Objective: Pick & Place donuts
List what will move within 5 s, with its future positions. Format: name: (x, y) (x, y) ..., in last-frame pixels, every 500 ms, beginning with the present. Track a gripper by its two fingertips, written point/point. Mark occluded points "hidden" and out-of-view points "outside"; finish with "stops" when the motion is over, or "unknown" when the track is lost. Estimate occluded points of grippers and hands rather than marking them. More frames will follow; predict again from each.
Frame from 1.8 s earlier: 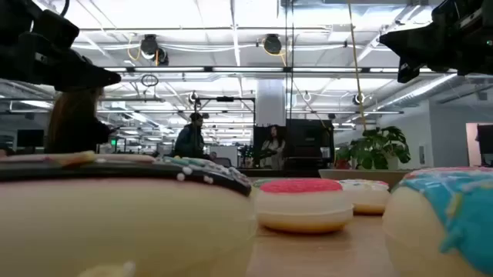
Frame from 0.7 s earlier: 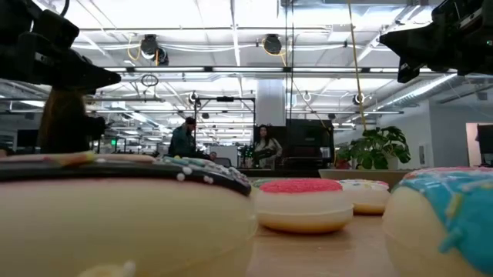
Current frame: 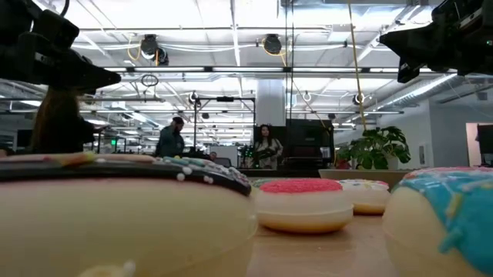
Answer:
robot's left gripper: (122, 80)/(121, 80) (122, 80)/(121, 80) (122, 80)/(121, 80) (122, 80)/(121, 80) (122, 81)/(121, 80) (122, 81)/(121, 80) (122, 80)/(121, 80) (124, 70)/(123, 69) (127, 73)/(126, 72) (127, 72)/(127, 71) (128, 68)/(127, 67)
robot's right gripper: (383, 65)/(383, 65) (383, 65)/(383, 65) (383, 65)/(383, 65) (383, 65)/(383, 65) (383, 65)/(383, 65) (383, 65)/(383, 65) (383, 65)/(383, 65) (383, 66)/(383, 66) (377, 36)/(376, 36) (343, 15)/(342, 15) (333, 59)/(328, 61)

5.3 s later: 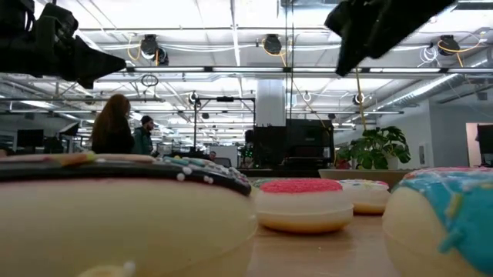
pink frosted donut: (456, 196) (456, 196) (456, 196) (456, 196) (456, 195) (458, 193) (468, 182) (417, 114) (388, 99) (392, 165) (392, 175)
robot's right gripper: (373, 71)/(345, 84) (429, 99)/(375, 114) (470, 145)/(396, 151) (465, 188)/(396, 181) (446, 194)/(385, 185) (470, 228)/(408, 214) (464, 213)/(435, 209) (378, 104)/(377, 104) (372, 119)/(371, 119) (376, 178)/(375, 178) (378, 190)/(378, 190)

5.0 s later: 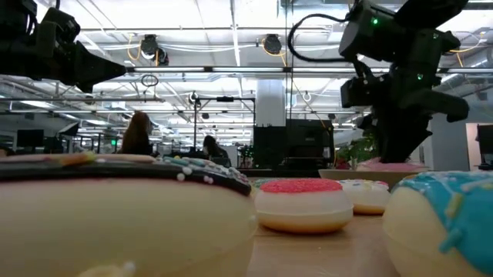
robot's right gripper: (378, 190)/(378, 190) (378, 189)/(373, 188) (381, 179)/(373, 179) (379, 160)/(370, 161) (395, 139)/(393, 140) (373, 111)/(372, 111) (365, 68)/(365, 68) (438, 29)/(436, 30) (479, 19)/(360, 84) (484, 151)/(354, 173) outside

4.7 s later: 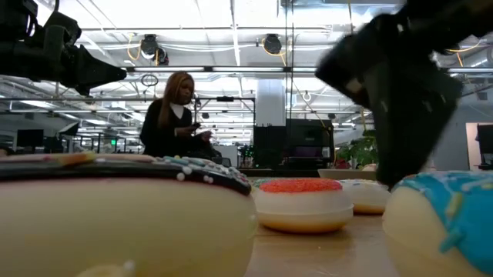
blue frosted donut: (451, 228) (451, 221) (440, 81) (376, 38) (365, 95) (375, 140) (388, 161) (394, 170) (395, 174) stops
robot's right gripper: outside/(377, 213) outside (430, 165)/(422, 168) (351, 51)/(351, 52) (357, 124)/(357, 124) (364, 164)/(364, 164) (375, 170)/(374, 170) (385, 206)/(384, 205) (379, 190)/(373, 191) (365, 156)/(357, 163) (351, 8)/(348, 12)

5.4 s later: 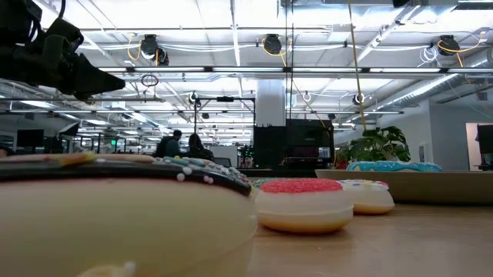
chocolate frosted donut: (119, 219) (119, 219) (119, 219) (119, 219) (119, 219) (119, 219) (119, 219) (119, 219) (119, 218) (127, 173) (178, 7)
robot's left gripper: (127, 87)/(127, 86) (127, 88)/(127, 88) (129, 83)/(129, 82) (146, 18)/(145, 17) outside outside (196, 82)/(174, 33) (148, 155)/(91, 127) (130, 246)/outside (98, 250)/(93, 251) (213, 4)/(214, 1)
robot's right gripper: outside (392, 21)/(392, 21) (401, 36)/(401, 36) (401, 40)/(401, 40) (400, 43)/(400, 43) (400, 45)/(400, 45) (399, 51)/(399, 51) stops

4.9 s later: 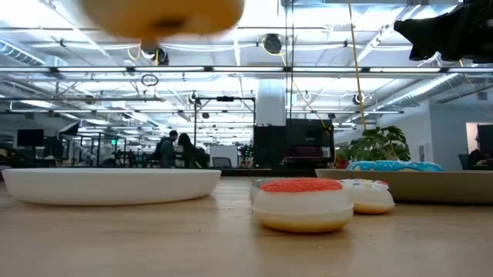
chocolate frosted donut: (162, 8) (241, 5) (348, 49) (348, 103) (345, 122) (373, 107) (374, 83) (354, 55) (361, 57) (358, 63) (367, 60)
robot's left gripper: (187, 31)/(187, 28) (250, 34)/(251, 33) (356, 78)/(357, 76) (342, 132)/(343, 132) (338, 133)/(339, 133) (363, 120)/(364, 120) (359, 97)/(360, 97) (347, 54)/(348, 55) (356, 51)/(357, 52) (353, 60)/(354, 61) (362, 56)/(363, 57)
robot's right gripper: (399, 53)/(399, 53) (399, 53)/(399, 53) (396, 51)/(396, 51) (395, 67)/(395, 67) (395, 69)/(395, 69) (395, 75)/(395, 75) (395, 77)/(395, 77) (394, 69)/(386, 78) (389, 63)/(379, 75) (381, 47)/(374, 63) (375, 61)/(372, 66)

